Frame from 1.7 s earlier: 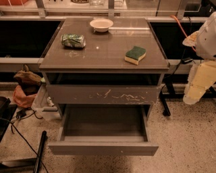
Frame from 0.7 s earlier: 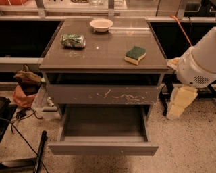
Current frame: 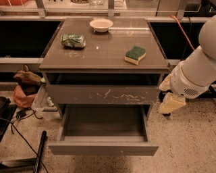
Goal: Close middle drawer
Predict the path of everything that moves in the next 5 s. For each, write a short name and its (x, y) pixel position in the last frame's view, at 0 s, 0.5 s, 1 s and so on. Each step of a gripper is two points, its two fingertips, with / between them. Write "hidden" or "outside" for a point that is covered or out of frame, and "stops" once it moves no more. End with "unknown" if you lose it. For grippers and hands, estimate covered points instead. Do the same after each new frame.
gray wooden drawer: (104, 128) (104, 128) (104, 128) (104, 128) (104, 128) (104, 128) (104, 128) (104, 128) (104, 128) (104, 125) (104, 123)
robot gripper: (160, 88)/(160, 111) (147, 101)/(148, 118) (135, 115)/(135, 124) (122, 125)/(121, 129) (116, 127)/(115, 132) (115, 133)/(114, 138) (116, 143)/(115, 147) (117, 148)/(116, 152) (115, 146)/(114, 150) (111, 144)/(110, 147) (109, 143)/(108, 146)

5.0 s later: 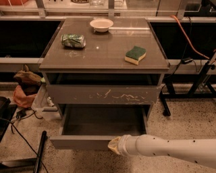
gray wooden drawer: (104, 123) (104, 121) (104, 118) (104, 115) (105, 113) (105, 109) (105, 106) (105, 105) stops
robot gripper: (109, 143)/(108, 146) (110, 141)/(109, 144) (110, 138)/(109, 141) (110, 135)/(109, 137) (110, 133)/(109, 136) (109, 131)/(108, 134) (109, 128)/(108, 130) (110, 125)/(109, 127) (113, 123)/(112, 125) (115, 122)/(113, 124) (116, 121)/(114, 123)

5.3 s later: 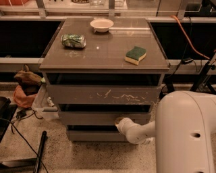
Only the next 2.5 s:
robot gripper: (116, 120)/(115, 123) (123, 120)/(121, 122) (130, 119)/(127, 122) (134, 119)/(130, 122) (135, 118)/(128, 123) (136, 117)/(126, 124)

